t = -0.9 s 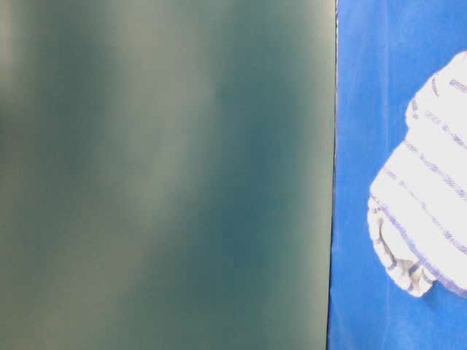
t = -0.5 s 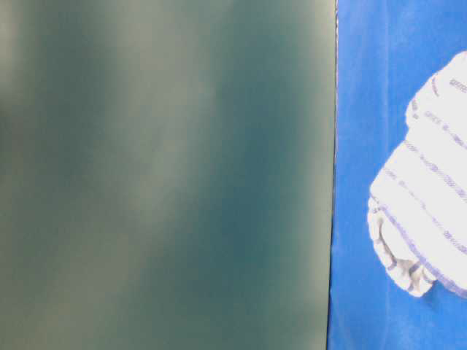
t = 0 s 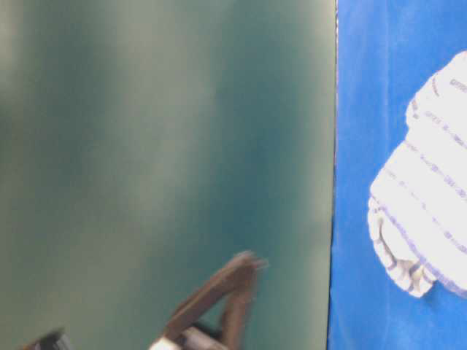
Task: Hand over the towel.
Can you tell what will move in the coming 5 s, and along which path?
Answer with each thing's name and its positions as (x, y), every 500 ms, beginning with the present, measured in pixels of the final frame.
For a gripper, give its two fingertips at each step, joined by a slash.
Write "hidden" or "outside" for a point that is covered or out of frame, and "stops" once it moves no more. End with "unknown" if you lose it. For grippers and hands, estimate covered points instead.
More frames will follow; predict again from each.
white towel with blue stripes: (429, 186) (434, 179) (355, 162) (276, 145) (230, 140) (207, 142) (184, 145) (190, 203) (190, 197) (173, 162) (161, 109)
left gripper: (250, 254)/(263, 262) (450, 210)/(439, 214) (338, 201)/(330, 205) (226, 192)/(222, 196) (165, 188)/(163, 192) (137, 187)/(137, 192) (109, 187)/(111, 192) (98, 185)/(101, 192) (89, 182)/(93, 190) (63, 196)/(81, 201) (38, 265)/(69, 258)
right gripper: outside outside outside outside outside outside (107, 155)/(125, 131) (143, 222)/(150, 194) (152, 219)/(155, 199) (134, 179)/(138, 165) (122, 122)/(127, 110)

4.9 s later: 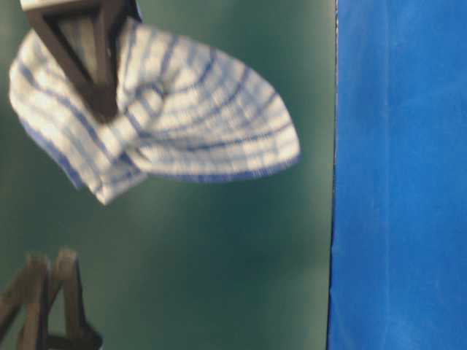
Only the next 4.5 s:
white towel with blue stripes: (150, 111) (200, 104) (324, 123) (410, 146) (403, 144) (410, 135) (416, 128) stops
left gripper: (38, 256)/(69, 251) (39, 295)/(69, 283) (40, 316)/(69, 300) (41, 316)/(70, 300) (41, 316)/(70, 300) (41, 316)/(70, 300) (41, 317)/(70, 301) (42, 319)/(71, 303) outside outside
right gripper: (109, 122)/(114, 110) (168, 121)/(173, 110) (319, 148)/(318, 137) (446, 161)/(436, 151) (431, 165)/(408, 149) (237, 106)/(216, 96) (84, 59)/(75, 56) (64, 53)/(85, 58) outside outside

